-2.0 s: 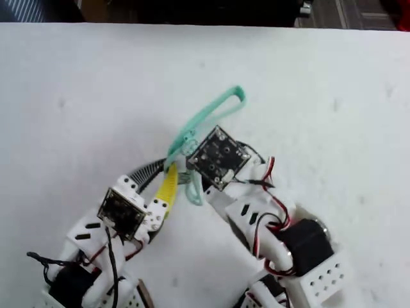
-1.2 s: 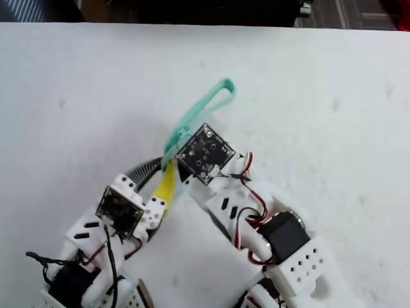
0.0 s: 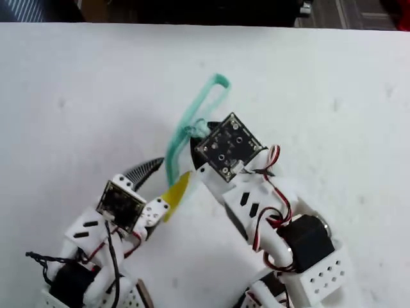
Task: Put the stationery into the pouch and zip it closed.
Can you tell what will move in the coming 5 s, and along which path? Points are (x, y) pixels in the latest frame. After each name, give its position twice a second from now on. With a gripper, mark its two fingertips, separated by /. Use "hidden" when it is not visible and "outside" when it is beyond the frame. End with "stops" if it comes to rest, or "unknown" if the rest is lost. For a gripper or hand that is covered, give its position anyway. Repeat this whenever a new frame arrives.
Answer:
clear pouch with teal trim: (193, 134) (193, 135) (193, 135) (195, 140) (196, 145) (197, 150) (191, 153) (180, 153) (174, 152) (175, 151) (177, 149)
left gripper: (165, 158)/(190, 171) (166, 166)/(196, 182) (168, 153)/(197, 172) (172, 154)/(192, 168) (175, 155)/(187, 165) (176, 158)/(183, 162) (172, 162)/(183, 165) (154, 165)/(171, 166) (141, 166)/(160, 165) (142, 167)/(160, 166) (146, 169)/(165, 168)
right gripper: (193, 131)/(197, 127) (192, 135)/(196, 131) (193, 137)/(197, 133) (188, 147)/(192, 143) (183, 158)/(187, 153) (180, 161)/(183, 157) (184, 136)/(187, 132) (188, 126)/(192, 122) (187, 120)/(190, 116) (199, 103)/(203, 99) (222, 82)/(226, 79)

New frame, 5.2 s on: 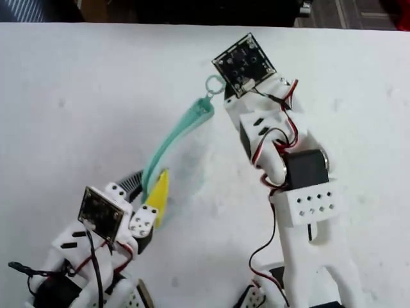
clear pouch with teal trim: (178, 149) (179, 148) (180, 148) (181, 148) (178, 147) (167, 139) (158, 127) (164, 129) (166, 129) (165, 127) (157, 102)
left gripper: (148, 169)/(167, 169) (149, 169)/(167, 170) (150, 169)/(168, 170) (150, 169)/(169, 170) (148, 167)/(166, 167) (137, 151)/(155, 149) (133, 135)/(149, 132) (142, 138)/(157, 136) (148, 140)/(162, 139) (148, 139)/(163, 143) (127, 142)/(152, 146)
right gripper: (232, 73)/(236, 71) (233, 73)/(237, 70) (235, 72)/(239, 70) (241, 74)/(245, 71) (255, 84)/(259, 82) (264, 97)/(272, 92) (226, 96)/(249, 85) (177, 98)/(209, 86) (157, 97)/(183, 92) (163, 89)/(172, 88) (160, 68)/(168, 67)

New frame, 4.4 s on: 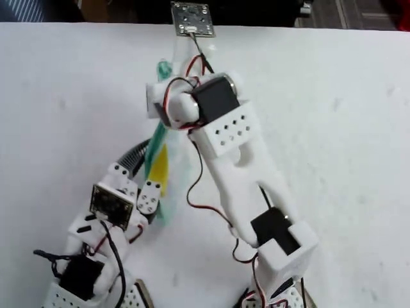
clear pouch with teal trim: (167, 132) (158, 107) (150, 82) (202, 98) (216, 120) (215, 139) (207, 152) (209, 153) stops
left gripper: (152, 138)/(165, 142) (131, 141)/(154, 146) (110, 144)/(144, 150) (95, 142)/(130, 141) (101, 133)/(134, 132) (109, 131)/(141, 132) (116, 131)/(147, 133) (120, 131)/(147, 133) (124, 130)/(148, 133) (126, 131)/(141, 133) (125, 121)/(129, 123)
right gripper: (163, 94)/(172, 92) (161, 73)/(169, 71) (158, 51)/(166, 50) (228, 66)/(235, 65) (264, 101)/(269, 100) (268, 136)/(272, 134) (265, 158)/(269, 156) (269, 150)/(274, 148) (274, 142)/(279, 141) (277, 136)/(283, 135) (276, 134)/(284, 134)

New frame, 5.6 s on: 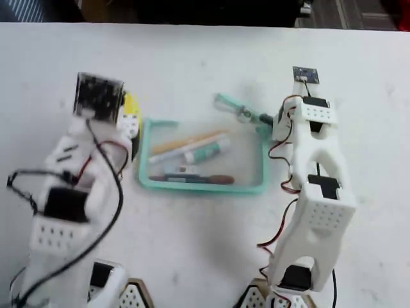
left gripper: (120, 90)/(126, 92) (135, 104)/(140, 106) (149, 118)/(154, 120) (147, 121)/(152, 123) (90, 74)/(96, 75) (59, 54)/(65, 55) (58, 82)/(64, 83) (32, 148)/(37, 150) (38, 201)/(42, 203) (66, 178)/(70, 180) (101, 151)/(105, 153)
right gripper: (271, 133)/(278, 133) (271, 133)/(278, 133) (271, 133)/(278, 133) (271, 133)/(278, 133) (281, 130)/(287, 130) (295, 118)/(301, 117) (310, 103)/(316, 102) (308, 151)/(314, 150) (325, 245)/(331, 243) (290, 203)/(295, 201) (260, 166)/(265, 165)

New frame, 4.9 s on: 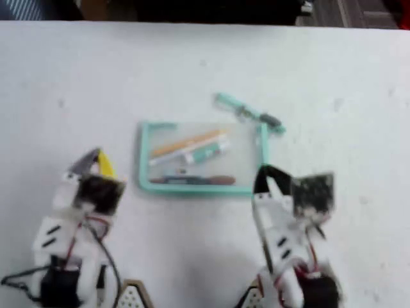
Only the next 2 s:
left gripper: (98, 148)/(102, 150) (111, 164)/(115, 167) (120, 187)/(124, 189) (114, 196)/(119, 197) (110, 198)/(115, 199)
right gripper: (262, 166)/(267, 165) (250, 167)/(255, 166) (254, 198)/(259, 197) (255, 207)/(260, 206) (256, 209)/(261, 207)

